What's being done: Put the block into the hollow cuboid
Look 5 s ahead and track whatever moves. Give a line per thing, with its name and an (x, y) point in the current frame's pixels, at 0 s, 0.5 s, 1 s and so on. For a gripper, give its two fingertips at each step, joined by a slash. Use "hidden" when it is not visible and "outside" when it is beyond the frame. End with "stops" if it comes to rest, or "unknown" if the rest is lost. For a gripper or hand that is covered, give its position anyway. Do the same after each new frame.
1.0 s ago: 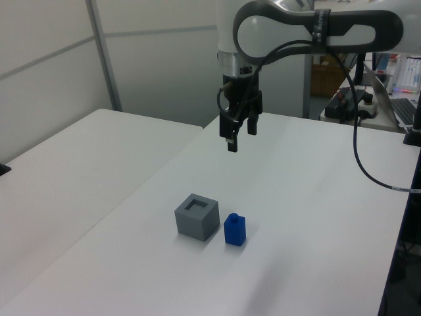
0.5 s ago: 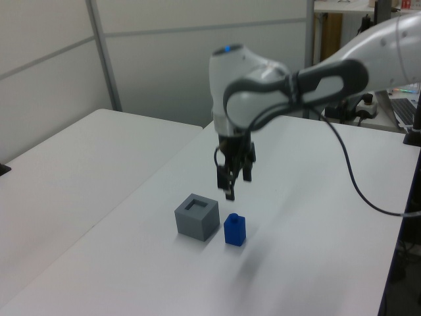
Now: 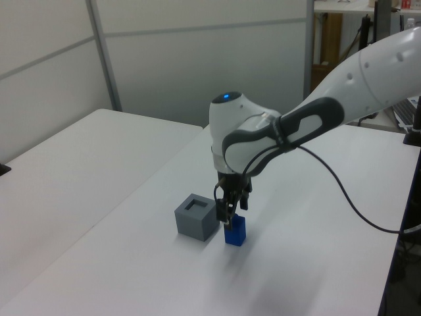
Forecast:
blue block: (235, 230) (234, 229) (225, 218) (207, 194) (196, 189) (195, 193) (197, 195) (199, 195) (199, 195) (199, 195) (195, 195)
gripper: (244, 211)/(229, 229) (240, 222)/(231, 238) (237, 207)/(230, 218) (212, 174)/(204, 183) (201, 184)/(192, 192) (202, 187)/(192, 196) (203, 188)/(193, 196) (206, 188)/(197, 197) (206, 188)/(197, 198) (205, 188)/(197, 198) (201, 187)/(192, 196)

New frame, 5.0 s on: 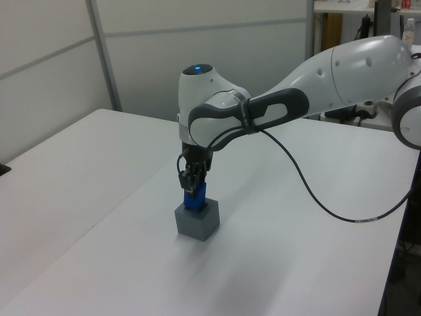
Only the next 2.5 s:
gripper: (201, 187)/(192, 196) (201, 188)/(192, 197) (202, 191)/(193, 200) (211, 181)/(195, 196) (227, 146)/(208, 161) (238, 131)/(219, 147)

